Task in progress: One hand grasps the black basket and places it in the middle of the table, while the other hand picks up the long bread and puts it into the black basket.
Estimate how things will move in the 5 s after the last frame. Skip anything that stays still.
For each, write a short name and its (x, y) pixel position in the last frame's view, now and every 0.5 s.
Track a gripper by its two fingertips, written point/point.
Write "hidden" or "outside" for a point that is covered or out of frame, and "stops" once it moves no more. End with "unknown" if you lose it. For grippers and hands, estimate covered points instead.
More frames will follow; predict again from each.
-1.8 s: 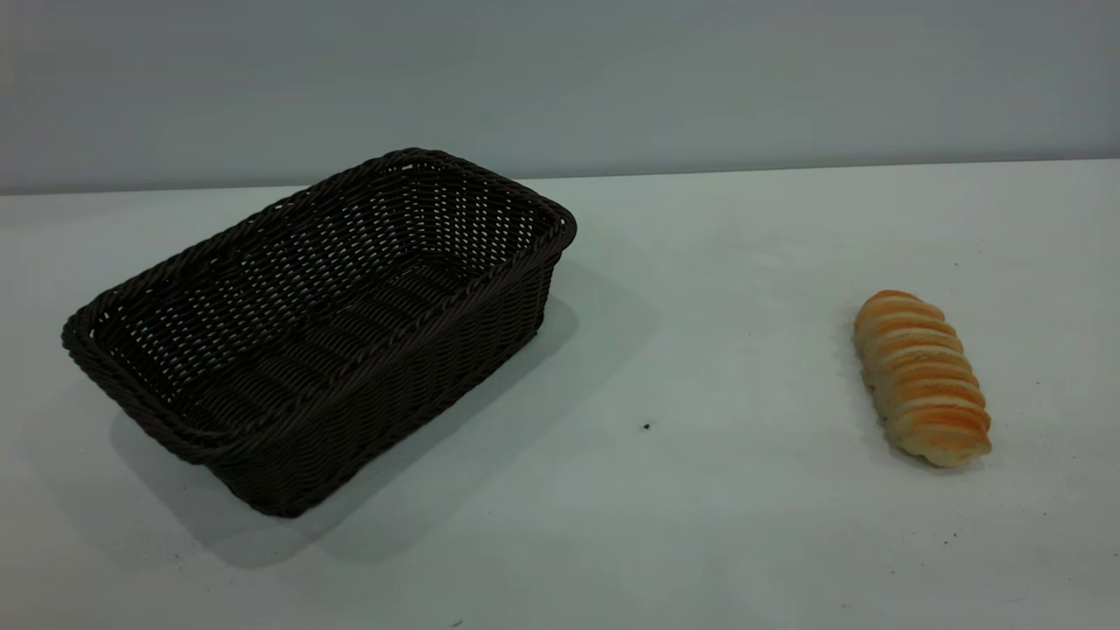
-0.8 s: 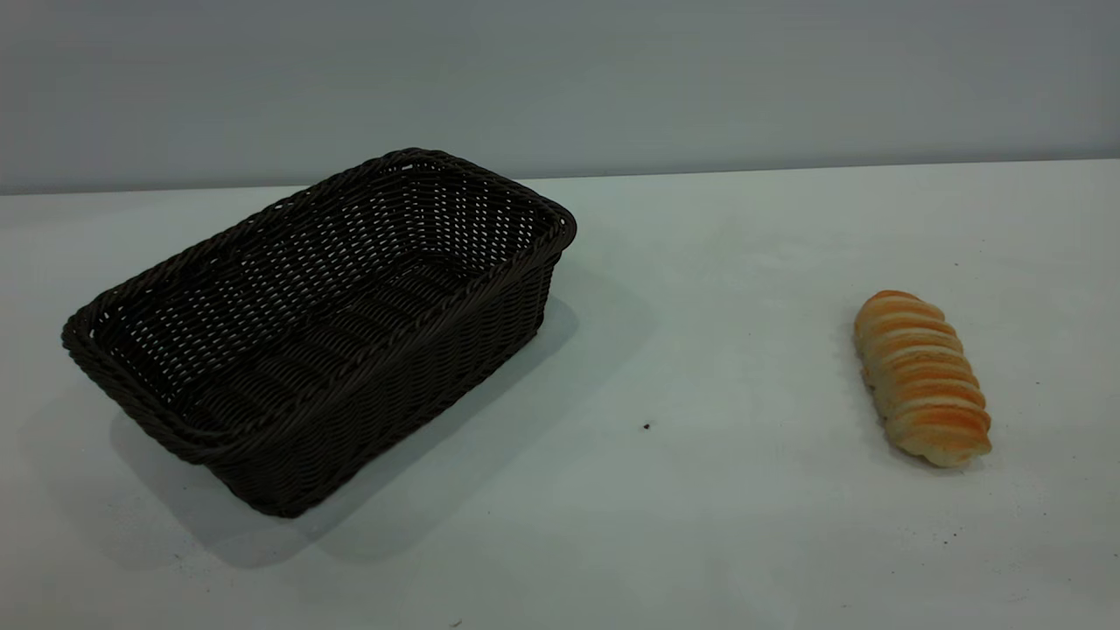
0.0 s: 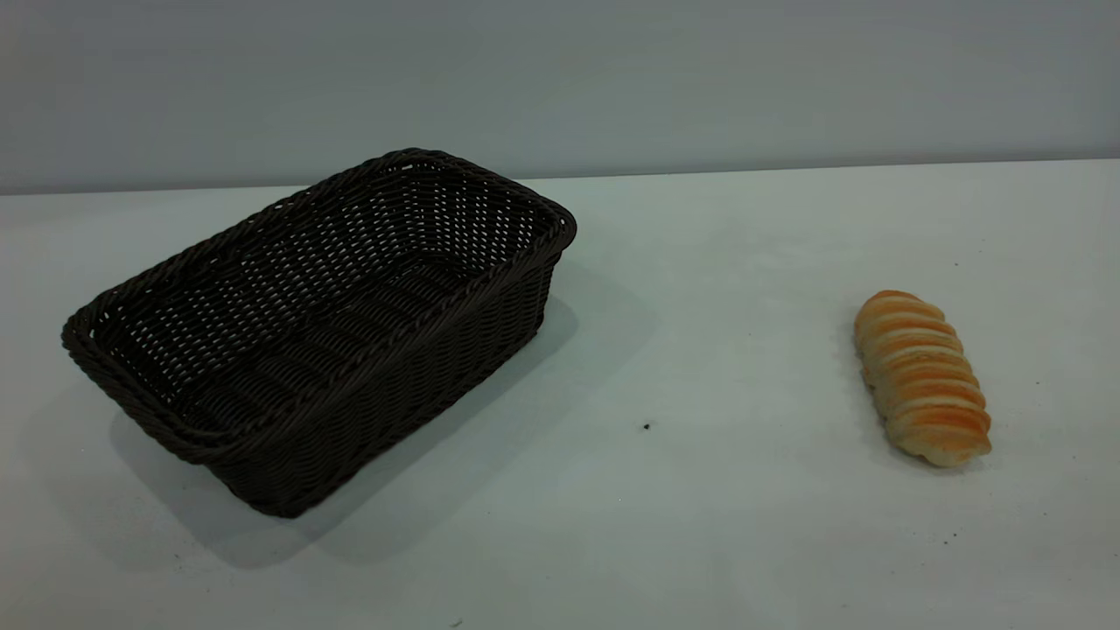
black wicker basket: (324, 327) (324, 327) (324, 327) (324, 327) (324, 327) (335, 322) (357, 313) (423, 268) (447, 312) (456, 346) (462, 348)
robot's left gripper: outside outside outside outside/(48, 287) (37, 384)/(124, 334) (124, 460)/(198, 410) (197, 436)/(215, 423) (245, 284)/(262, 277) (276, 370)/(293, 365) (263, 368)/(306, 357) (211, 257)/(265, 250)

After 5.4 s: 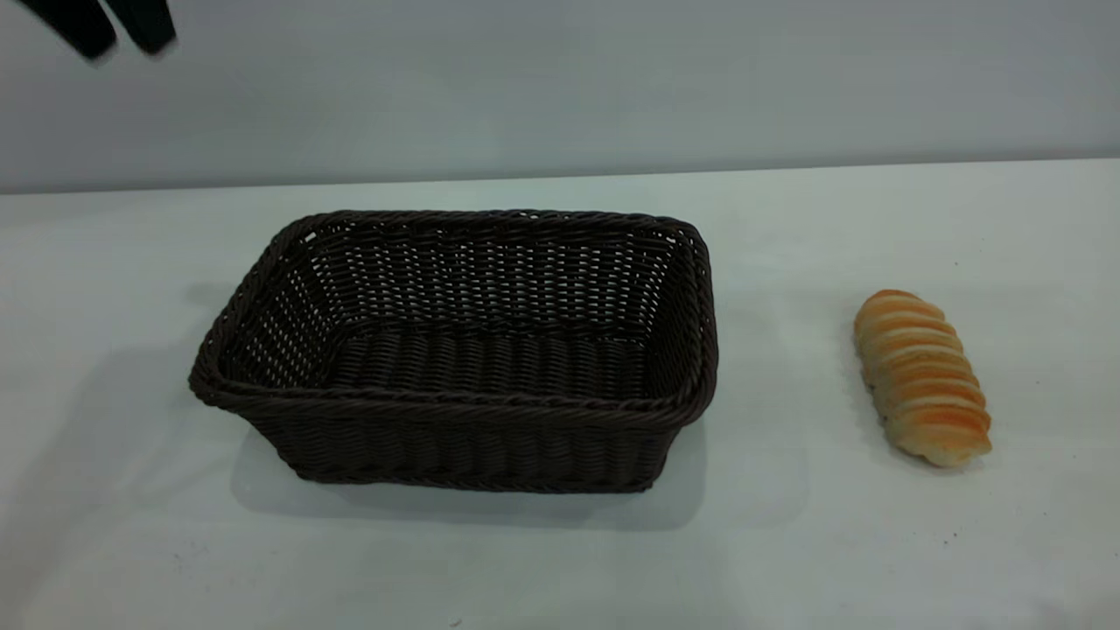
long ridged bread: (922, 378) (922, 378) (919, 378) (889, 338) (752, 195) (597, 299) (538, 365) (530, 371) stops
robot's left gripper: (104, 52)/(166, 47) outside outside outside outside outside outside outside outside outside outside
robot's right gripper: outside (974, 219)/(1020, 229) (946, 361)/(990, 367) (927, 375)/(932, 376) (778, 195)/(782, 195) (607, 262)/(627, 259) (822, 130)/(883, 117) outside outside outside outside

